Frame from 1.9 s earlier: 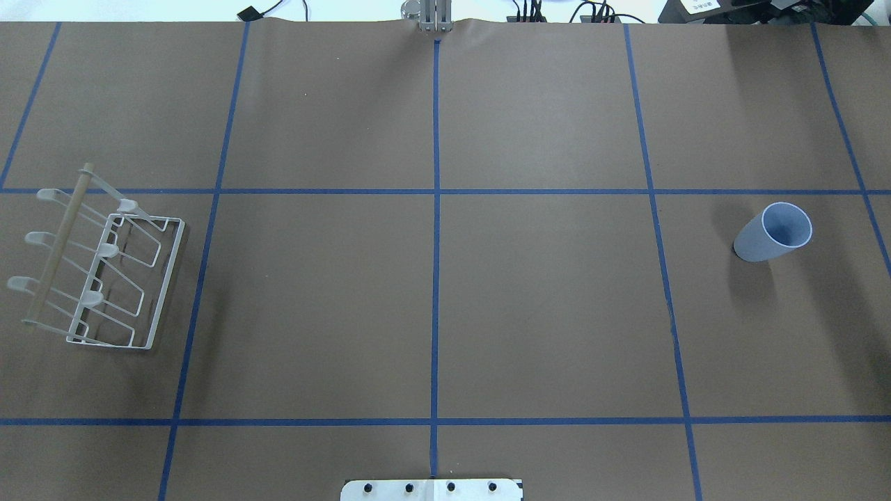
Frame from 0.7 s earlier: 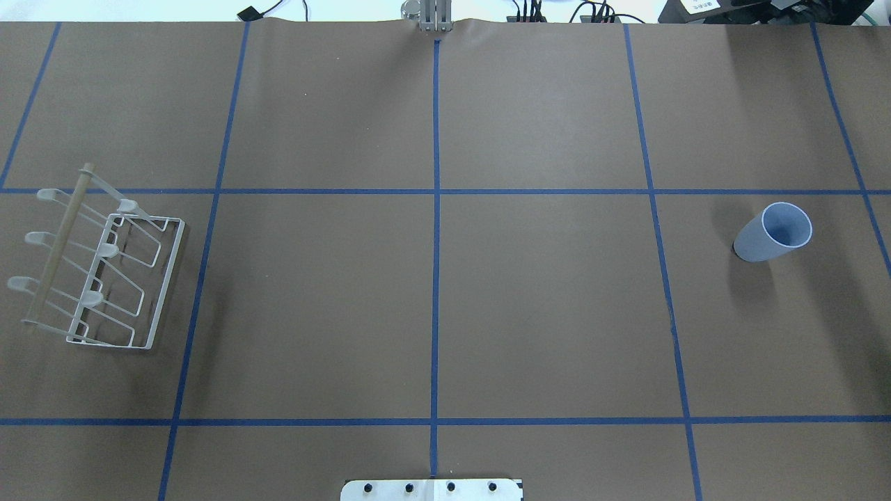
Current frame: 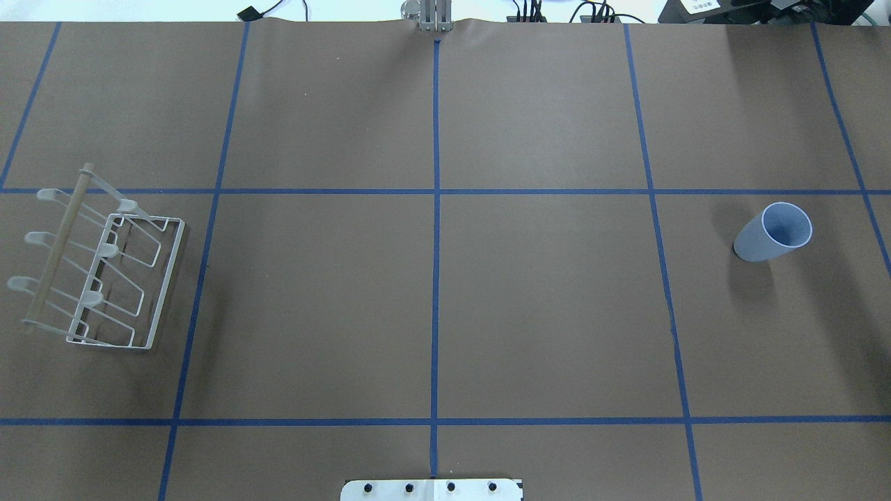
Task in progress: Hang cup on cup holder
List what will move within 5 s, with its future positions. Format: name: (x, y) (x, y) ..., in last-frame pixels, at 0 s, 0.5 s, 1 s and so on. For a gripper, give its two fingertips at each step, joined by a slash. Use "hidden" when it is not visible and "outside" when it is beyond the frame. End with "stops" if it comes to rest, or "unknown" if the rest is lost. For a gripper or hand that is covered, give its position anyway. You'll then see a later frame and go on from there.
robot's right gripper: outside outside outside outside (861, 195)/outside (813, 217)/(853, 204) (788, 214)/(826, 203) (783, 219)/(822, 207) (769, 235)/(807, 223) (770, 240)/(804, 229) (782, 231)/(789, 228)

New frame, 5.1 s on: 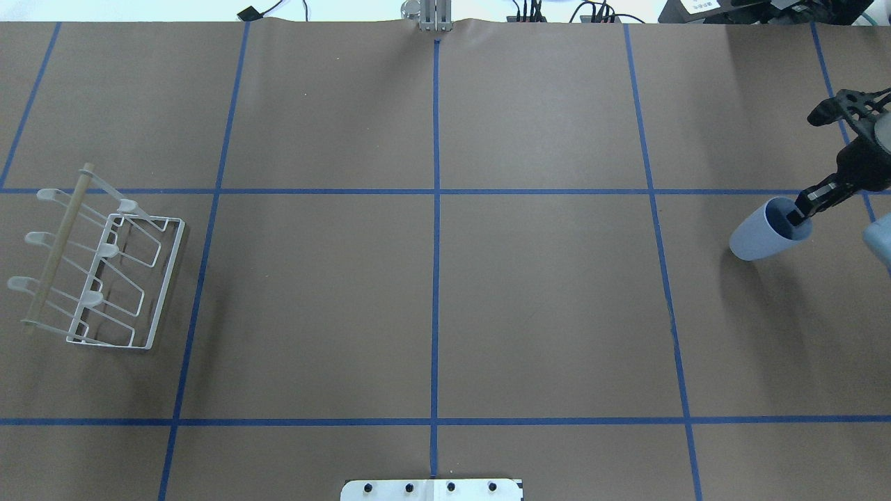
light blue cup: (770, 228) (763, 200) (718, 170) (676, 154) (653, 156) (630, 166) (599, 189) (574, 199) (552, 198) (548, 202) (550, 206)
robot's left gripper: outside outside outside outside/(1, 99) (102, 91)/(144, 84) (298, 167)/(339, 152) (402, 213)/(439, 179) (446, 220)/(475, 169) (466, 220)/(489, 159) (482, 229)/(501, 161) (486, 234)/(504, 165)
robot's right gripper: (785, 224)/(787, 223) (782, 195)/(784, 194) (736, 168)/(738, 168) (699, 158)/(701, 158) (678, 163)/(679, 164) (656, 177)/(656, 178) (616, 205)/(616, 206) (592, 212)/(591, 213) (569, 210)/(569, 211) (567, 215)/(566, 216) (569, 218)/(568, 219)

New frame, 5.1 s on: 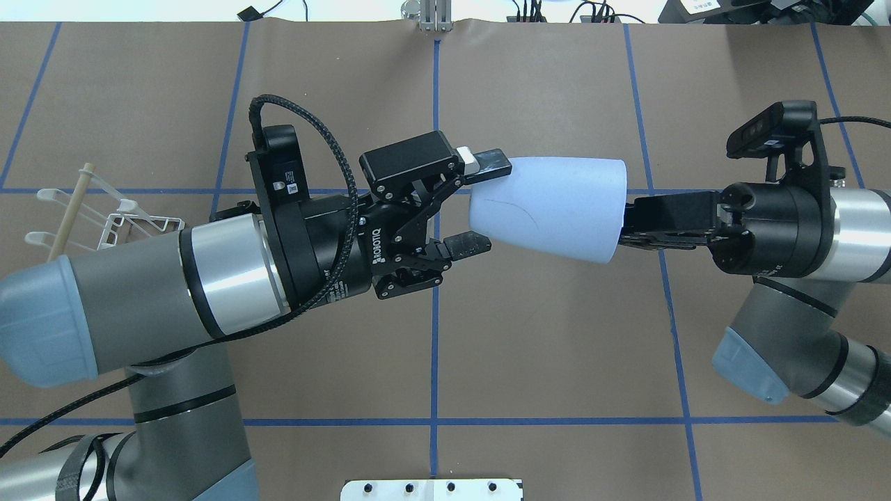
light blue cup: (550, 207) (545, 215) (549, 217) (556, 219) (546, 211) (498, 168) (415, 121) (327, 92) (237, 114) (182, 137) (151, 153)
robot's left gripper: (486, 235)/(504, 166) (489, 242)/(508, 173) (497, 242)/(513, 182) (499, 239)/(513, 187) (491, 230)/(504, 179) (449, 188)/(461, 140) (365, 117)/(388, 76) (277, 84)/(315, 56) (181, 86)/(230, 75) (97, 129)/(151, 132) (66, 140)/(121, 147)
robot's right gripper: (568, 220)/(567, 220) (564, 226)/(563, 227) (564, 226)/(563, 227) (585, 217)/(569, 232) (608, 219)/(589, 237) (657, 166)/(643, 188) (721, 88)/(736, 102) (804, 61)/(847, 65) (885, 126)/outside outside outside

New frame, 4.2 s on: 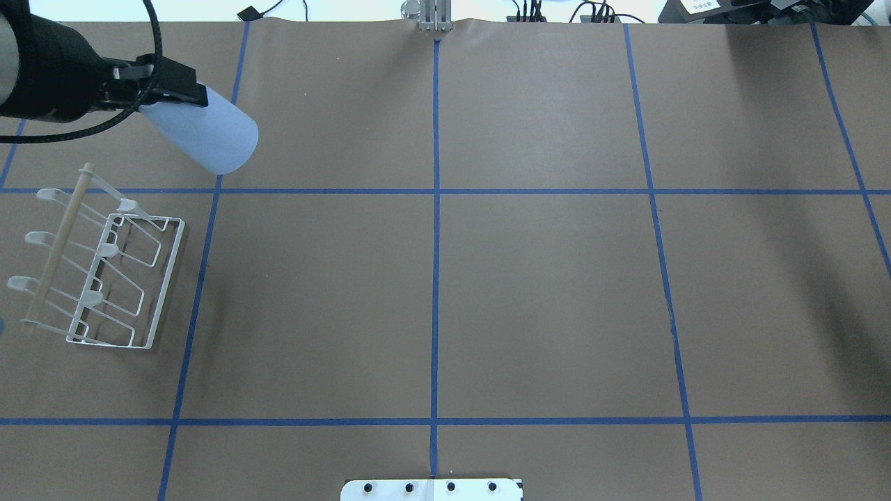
light blue cup: (202, 128) (170, 143) (138, 159) (115, 172) (113, 178) (110, 184) (114, 190) (123, 197) (142, 211) (148, 217) (150, 217)
robot's left gripper: (148, 102)/(200, 98) (77, 138)/(132, 144) (64, 138)/(119, 145) (74, 136)/(127, 143) (75, 139)/(126, 147) (66, 151)/(117, 158) (73, 162)/(122, 168) (86, 166)/(133, 172) (82, 170)/(142, 177) (60, 165)/(125, 176) outside

